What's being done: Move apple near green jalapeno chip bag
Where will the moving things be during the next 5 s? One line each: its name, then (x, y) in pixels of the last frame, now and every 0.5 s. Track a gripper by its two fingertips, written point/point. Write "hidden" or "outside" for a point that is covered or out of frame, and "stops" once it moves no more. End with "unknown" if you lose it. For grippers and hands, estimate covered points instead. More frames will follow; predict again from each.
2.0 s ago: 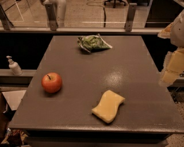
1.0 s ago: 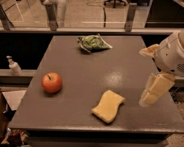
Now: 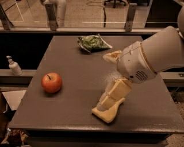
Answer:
red apple: (52, 83) (52, 83) (52, 83) (52, 83) (52, 83) (52, 83) (52, 83) (52, 83) (51, 83) (68, 76) (84, 69)
robot gripper: (99, 108)/(104, 57) (101, 109)/(106, 59) (95, 110)/(105, 61) (82, 106)/(95, 62) (69, 103)/(84, 61) (56, 102)/(72, 62) (44, 102)/(62, 63) (40, 96)/(53, 68) (41, 90)/(50, 71) (57, 81)/(67, 65) (74, 73)/(84, 58)

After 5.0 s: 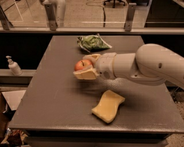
red apple: (84, 69) (94, 61) (97, 56) (97, 52) (98, 49) (100, 47) (100, 49) stops
robot gripper: (74, 73)/(84, 58) (84, 64)/(94, 50) (87, 58)/(97, 45) (87, 54)/(98, 42) (89, 50)/(99, 39) (91, 48)/(101, 38) (91, 50)/(102, 40) (91, 50)/(102, 41) (91, 50)/(102, 41) (90, 52)/(105, 40) (92, 54)/(111, 38)

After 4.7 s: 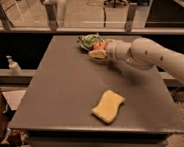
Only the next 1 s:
robot gripper: (89, 53)/(106, 40) (93, 55)/(114, 38) (97, 56)/(122, 35)

